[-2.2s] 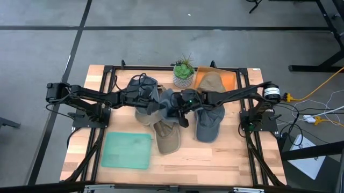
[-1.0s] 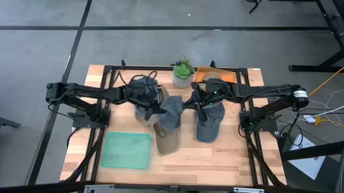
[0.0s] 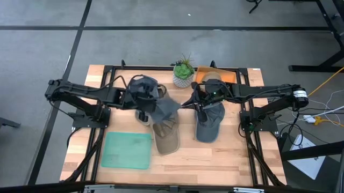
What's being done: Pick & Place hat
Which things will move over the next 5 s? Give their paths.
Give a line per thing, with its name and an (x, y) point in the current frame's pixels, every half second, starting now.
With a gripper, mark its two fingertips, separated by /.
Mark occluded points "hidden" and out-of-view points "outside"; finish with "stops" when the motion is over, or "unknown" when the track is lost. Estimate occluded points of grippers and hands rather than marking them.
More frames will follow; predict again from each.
blue baseball cap: (163, 110) (162, 114) (156, 122) (146, 138) (134, 149) (126, 151) (125, 146) (126, 147) (126, 147) (127, 149) (129, 151)
robot's left gripper: (159, 102)/(159, 102) (155, 104)/(155, 104) (148, 113)/(148, 113) (140, 127)/(140, 127) (128, 143)/(128, 144) (121, 139)/(121, 139) (121, 134)/(121, 134) (122, 131)/(122, 132) (122, 135)/(122, 135) (125, 141)/(125, 142) (126, 140)/(124, 145)

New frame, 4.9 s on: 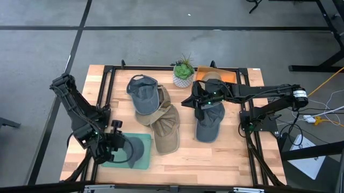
blue baseball cap: (128, 151) (130, 154) (130, 155) (130, 155) (130, 154) (130, 153) (130, 149) (130, 142) stops
green plastic tray: (126, 151) (126, 151) (126, 151) (126, 151) (126, 151) (126, 150) (125, 147) (124, 141) stops
robot's left gripper: (126, 139)/(125, 144) (122, 147)/(118, 155) (126, 145)/(123, 152) (119, 165)/(118, 166) (125, 173)/(125, 173) (128, 174)/(128, 174) (133, 158)/(133, 158) (140, 146)/(140, 146) (141, 142)/(141, 142) (136, 148)/(135, 151) (151, 145)/(150, 147)
robot's right gripper: (182, 105)/(182, 104) (183, 106)/(183, 105) (183, 107)/(183, 105) (183, 107)/(183, 105) (183, 107)/(183, 105) (183, 109)/(183, 108) (186, 110)/(186, 109) (192, 110)/(193, 109) stops

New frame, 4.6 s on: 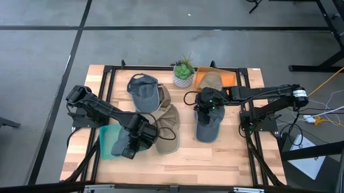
tan baseball cap: (166, 130) (166, 130) (166, 130) (166, 130) (166, 130) (166, 130) (166, 130) (167, 130) (170, 130) (172, 117) (166, 111)
blue baseball cap: (209, 121) (209, 121) (209, 121) (208, 121) (206, 120) (202, 119) (198, 118) (198, 118) (198, 118) (202, 111) (202, 110)
robot's left gripper: (136, 150)/(134, 153) (152, 144)/(151, 146) (155, 120)/(155, 120) (156, 109)/(156, 110) (158, 108)/(159, 108) (159, 109)/(159, 110) (159, 110)/(159, 111) (159, 111)/(159, 112) (159, 111)/(159, 112) (159, 110)/(160, 110) (164, 112)/(164, 112)
robot's right gripper: (194, 110)/(195, 108) (194, 113)/(194, 111) (188, 120)/(189, 118) (186, 122)/(186, 121) (182, 131)/(183, 130) (182, 136)/(183, 134) (175, 136)/(177, 133) (174, 135)/(174, 134) (177, 131)/(177, 130) (184, 115)/(184, 114) (182, 100)/(182, 99)

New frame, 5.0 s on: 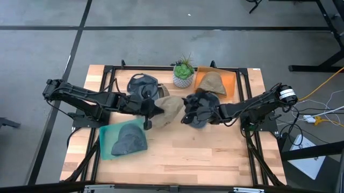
tan baseball cap: (166, 111) (165, 110) (165, 109) (165, 111) (166, 112) (167, 110) (166, 104) (164, 101) (167, 106) (169, 112) (168, 111)
robot's left gripper: (164, 111)/(164, 112) (166, 96)/(167, 97) (158, 106)/(159, 107) (153, 107)/(153, 112) (155, 103)/(155, 114) (163, 101)/(164, 110) (162, 96)/(162, 97) (158, 88)/(158, 88) (162, 99)/(163, 100) (165, 100)/(165, 101) (168, 105)/(168, 106)
robot's right gripper: (181, 99)/(182, 99) (180, 99)/(181, 98) (182, 98)/(182, 98) (184, 98)/(184, 98) (182, 100)/(182, 100) (181, 102)/(181, 101) (180, 102)/(181, 101) (179, 106)/(181, 103) (176, 113)/(177, 106) (176, 114)/(177, 107) (175, 111)/(176, 104)

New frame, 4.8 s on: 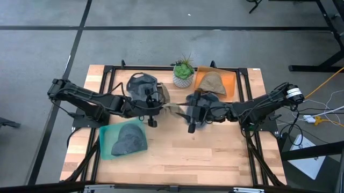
tan baseball cap: (168, 111) (168, 111) (168, 111) (169, 111) (171, 112) (177, 109) (188, 95) (199, 84) (211, 74) stops
robot's left gripper: (166, 104)/(166, 105) (169, 105)/(169, 106) (167, 107)/(167, 108) (166, 107)/(167, 108) (167, 104)/(168, 110) (163, 105)/(164, 112) (163, 110)/(163, 115) (165, 115)/(165, 119) stops
robot's right gripper: (175, 112)/(176, 104) (169, 112)/(170, 104) (168, 109)/(169, 103) (169, 108)/(169, 107) (172, 107)/(172, 107) (182, 100)/(182, 100) (194, 85)/(194, 85) (210, 74)/(210, 74) (224, 63)/(224, 62) (219, 64)/(220, 64) (221, 67)/(221, 67)

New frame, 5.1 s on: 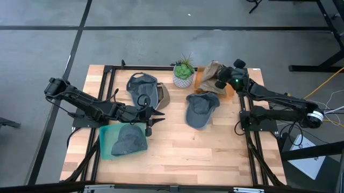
tan baseball cap: (213, 75) (214, 77) (214, 80) stops
robot's left gripper: (165, 115)/(165, 119) (165, 115)/(165, 119) (165, 115)/(165, 119) (165, 115)/(165, 119) (165, 115)/(165, 118) (164, 117)/(164, 120) (164, 116)/(164, 120) (165, 115)/(165, 119) (157, 110)/(158, 113) stops
robot's right gripper: (222, 66)/(222, 66) (220, 76)/(220, 76) (216, 86)/(217, 85) (218, 87)/(222, 83) (223, 80)/(228, 76) (215, 86)/(220, 81) (211, 94)/(213, 88) (206, 105)/(208, 98) (199, 110)/(202, 102) (195, 111)/(198, 103) (194, 111)/(197, 104)

